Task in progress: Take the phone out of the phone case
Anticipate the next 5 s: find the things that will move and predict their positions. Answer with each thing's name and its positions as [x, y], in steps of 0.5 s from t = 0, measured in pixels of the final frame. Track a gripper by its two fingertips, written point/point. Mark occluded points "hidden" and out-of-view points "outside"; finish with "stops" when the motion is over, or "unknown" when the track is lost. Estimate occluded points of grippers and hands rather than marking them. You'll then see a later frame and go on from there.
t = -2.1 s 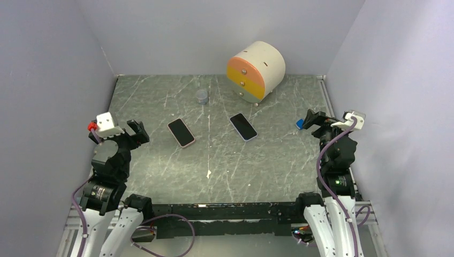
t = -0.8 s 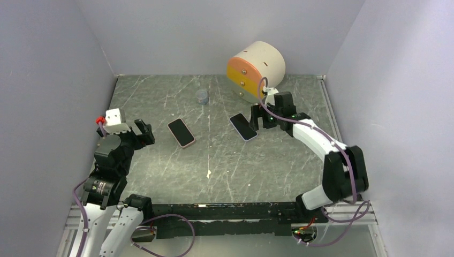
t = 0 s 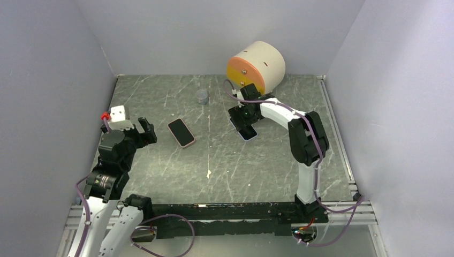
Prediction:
phone in lavender case: [243, 127] [243, 127] [243, 131] [243, 140] [237, 142] [233, 141] [232, 141] [229, 144] [223, 132] [218, 120] [215, 115]
robot's left gripper: [129, 129]/[152, 124] [129, 129]/[152, 124] [135, 129]/[157, 125] [158, 132]/[175, 127] [189, 142]/[201, 136] [209, 141]/[221, 137] [221, 134]/[230, 133] [227, 136]/[228, 135] [220, 125]/[221, 124] [211, 112]/[212, 112] [208, 104]/[208, 103]
robot's right gripper: [238, 130]/[253, 122] [236, 133]/[251, 126] [238, 134]/[249, 128] [238, 144]/[250, 139] [230, 146]/[242, 141] [228, 146]/[240, 142] [227, 145]/[239, 141] [223, 147]/[235, 143] [225, 134]/[241, 127] [226, 134]/[242, 127] [223, 133]/[236, 126]

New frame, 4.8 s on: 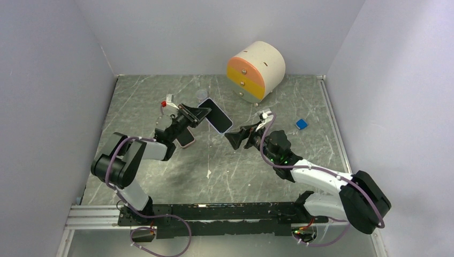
phone in lavender case: [216, 116] [215, 112] [216, 113] [217, 113] [217, 113] [219, 116] [219, 118] [218, 114] [214, 118] [212, 124] [213, 127]
robot's left gripper: [210, 109]/[210, 109] [208, 103]/[208, 103] [209, 106]/[209, 106] [211, 106]/[211, 106] [210, 105]/[210, 105] [213, 108]/[213, 107] [213, 110]/[213, 109] [214, 107]/[214, 106] [207, 109]/[207, 109] [207, 115]/[208, 115] [209, 120]/[210, 120]
robot's right gripper: [226, 133]/[240, 127] [220, 133]/[230, 125] [219, 133]/[226, 124] [222, 132]/[225, 127] [222, 133]/[223, 132] [223, 137]/[224, 135] [223, 139]/[224, 138] [225, 134]/[226, 133] [231, 126]/[232, 122] [230, 135]/[233, 124] [227, 146]/[226, 135]

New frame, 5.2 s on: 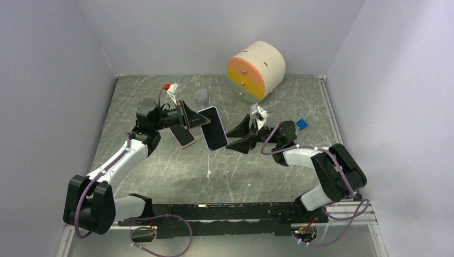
robot's right gripper: [226, 146]/[225, 135] [225, 147]/[224, 143] [226, 148]/[225, 143] [224, 149]/[224, 145] [222, 150]/[221, 146] stops

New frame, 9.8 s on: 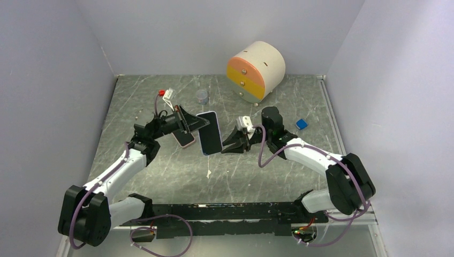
robot's left gripper: [209, 121]/[209, 122] [208, 118]/[208, 119] [206, 120]/[206, 120] [206, 120]/[206, 120] [206, 120]/[206, 121] [209, 122]/[209, 123] [209, 119]/[209, 119] [208, 115]/[208, 115] [208, 114]/[208, 114] [212, 115]/[212, 115] [217, 115]/[217, 115]
robot's right gripper: [221, 151]/[220, 146] [220, 149]/[219, 145] [221, 151]/[220, 144] [220, 149]/[219, 142] [219, 147]/[218, 143] [221, 150]/[220, 146] [221, 149]/[220, 145] [219, 144]/[218, 141] [217, 143]/[217, 138] [216, 142]/[216, 136] [219, 138]/[219, 136]

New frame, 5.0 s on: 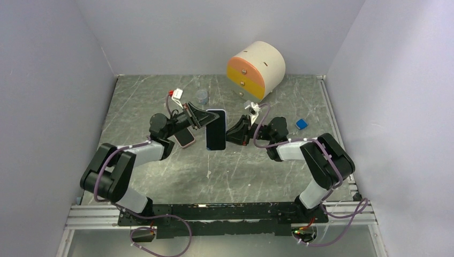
phone in lavender case: [216, 130] [219, 131] [220, 132] [221, 134] [222, 140] stops
robot's left gripper: [218, 115]/[219, 115] [223, 118]/[224, 118] [218, 123]/[222, 121] [211, 122]/[220, 120] [204, 126]/[217, 124] [205, 128]/[220, 127] [218, 139]/[234, 146] [220, 141]/[234, 149] [222, 140]/[234, 147] [226, 142]/[233, 146] [221, 139]/[222, 139]
robot's right gripper: [220, 137]/[220, 136] [225, 138]/[226, 138] stops

